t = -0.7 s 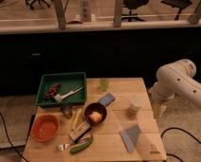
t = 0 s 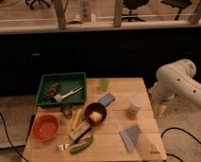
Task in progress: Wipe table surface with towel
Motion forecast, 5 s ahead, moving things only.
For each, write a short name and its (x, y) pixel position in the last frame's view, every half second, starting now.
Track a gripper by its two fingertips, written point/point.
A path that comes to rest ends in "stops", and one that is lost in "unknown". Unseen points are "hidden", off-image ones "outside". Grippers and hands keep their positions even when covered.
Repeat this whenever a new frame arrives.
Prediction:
robot's right gripper: (157, 117)/(151, 94) (157, 117)/(151, 94) (156, 121)/(149, 97) (153, 129)/(145, 105) (151, 136)/(141, 112) (149, 142)/(138, 118) (146, 144)/(135, 120) (143, 146)/(132, 122) (141, 147)/(129, 124) (139, 148)/(128, 125) (138, 149)/(127, 126)

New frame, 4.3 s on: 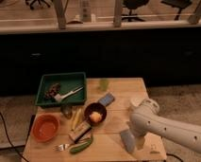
gray-blue towel: (131, 137) (130, 138) (129, 138) (128, 138) (127, 138) (126, 139) (125, 139) (124, 139) (123, 139) (122, 140) (122, 140)
robot's right gripper: (139, 148)/(128, 125) (138, 148)/(127, 125) (138, 149)/(127, 126) (138, 150)/(128, 127) (138, 151)/(129, 128) (138, 152)/(129, 128) (138, 152)/(129, 129) (135, 149)/(129, 133) (132, 142)/(130, 139) (127, 140)/(126, 138) (126, 139)/(125, 137)

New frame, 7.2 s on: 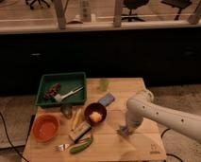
gray-blue towel: (124, 131) (119, 134) (118, 140) (123, 139) (127, 136) (114, 139) (116, 143) (126, 141) (122, 139) (124, 139) (126, 139)
robot's right gripper: (129, 130)/(128, 128) (124, 132)/(123, 131) (119, 140)/(118, 138) (133, 139)/(132, 137) (133, 134)/(132, 132) (117, 137)/(116, 136) (120, 142)/(118, 140) (133, 138)/(132, 136) (126, 136)/(124, 134) (116, 141)/(114, 140) (126, 142)/(125, 140)

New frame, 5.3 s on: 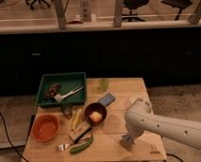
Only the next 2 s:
gray-blue towel: (128, 139) (120, 141) (112, 143) (123, 140) (122, 136)
robot's right gripper: (133, 137)/(131, 135) (124, 137)/(123, 135) (116, 141)/(115, 139) (128, 137)/(126, 136) (126, 133)/(125, 132)

